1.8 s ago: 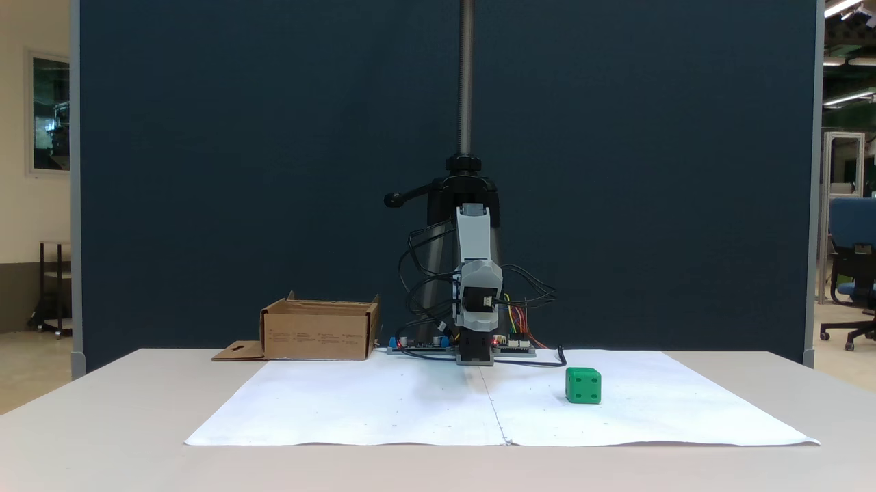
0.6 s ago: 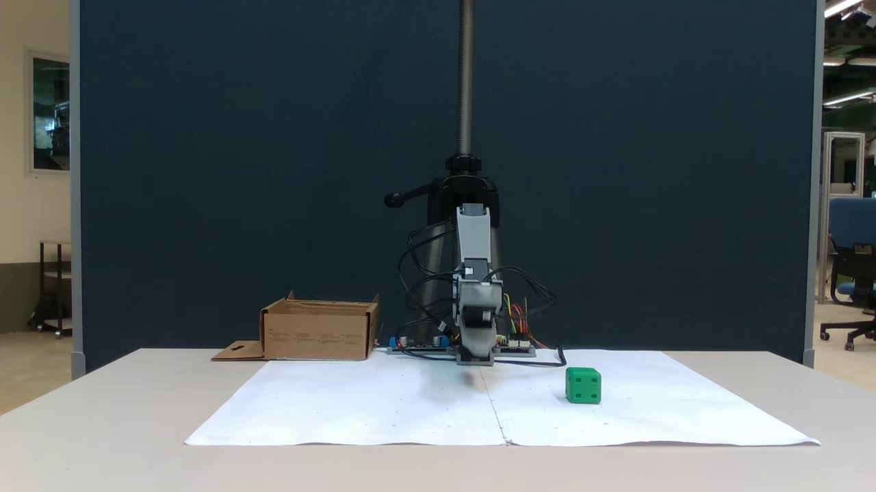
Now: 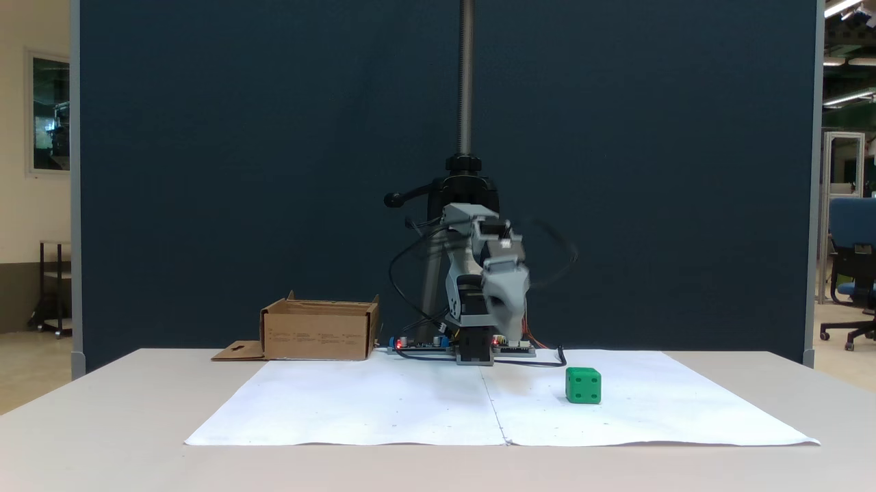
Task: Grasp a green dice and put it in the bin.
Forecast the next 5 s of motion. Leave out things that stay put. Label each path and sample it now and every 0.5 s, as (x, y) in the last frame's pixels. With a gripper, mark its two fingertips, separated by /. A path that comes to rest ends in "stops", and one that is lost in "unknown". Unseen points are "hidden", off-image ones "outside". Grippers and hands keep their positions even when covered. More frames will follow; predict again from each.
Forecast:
green dice: (583, 385) (583, 385) (583, 385) (583, 385) (583, 385) (583, 385) (583, 385) (583, 385) (583, 385) (580, 384) (509, 370)
gripper: (526, 315)/(523, 338) (552, 322)/(549, 324) (567, 349)/(565, 342) (595, 361)/(589, 352) (601, 385)/(594, 374) (596, 396)/(591, 382) (595, 406)/(590, 391) (595, 410)/(591, 395) (594, 409)/(591, 397) (590, 407)/(589, 398) (558, 405)/(564, 399)

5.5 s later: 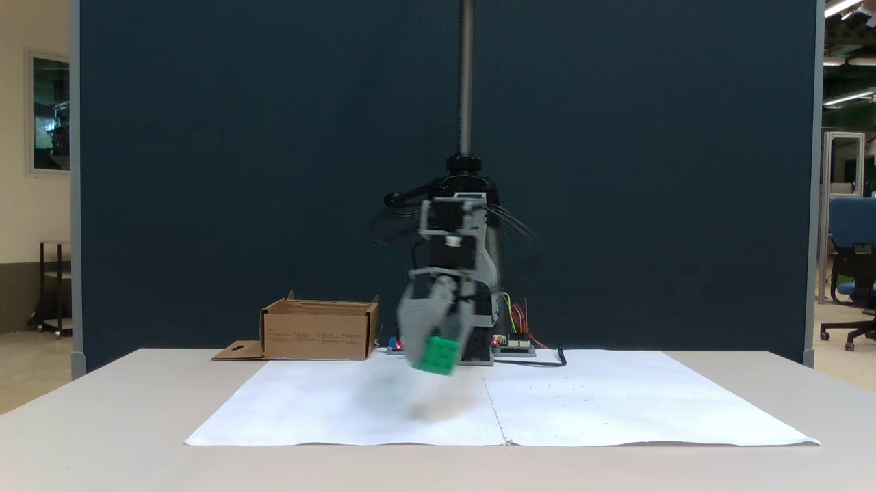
green dice: (438, 355) (319, 301) (290, 271) (305, 280) hidden hidden hidden hidden hidden hidden hidden
gripper: (423, 371)/(445, 373) (276, 309)/(299, 318) (265, 266)/(282, 277) (284, 280)/(301, 288) (305, 296)/(322, 299) (273, 298)/(308, 306) (247, 223)/(279, 251) (395, 183)/(410, 224) (493, 304)/(492, 326) (478, 367)/(479, 385) (474, 322)/(477, 360)

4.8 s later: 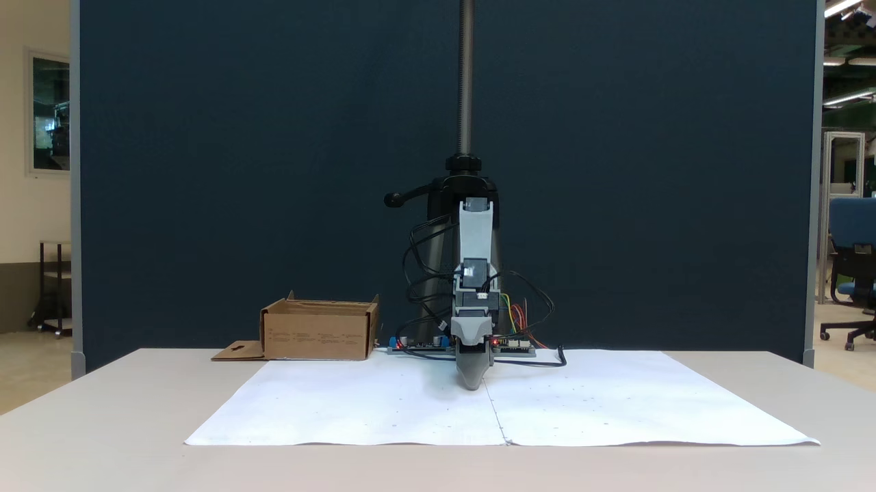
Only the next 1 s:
gripper: (475, 354)/(477, 383) (474, 273)/(477, 319) (474, 249)/(477, 295)

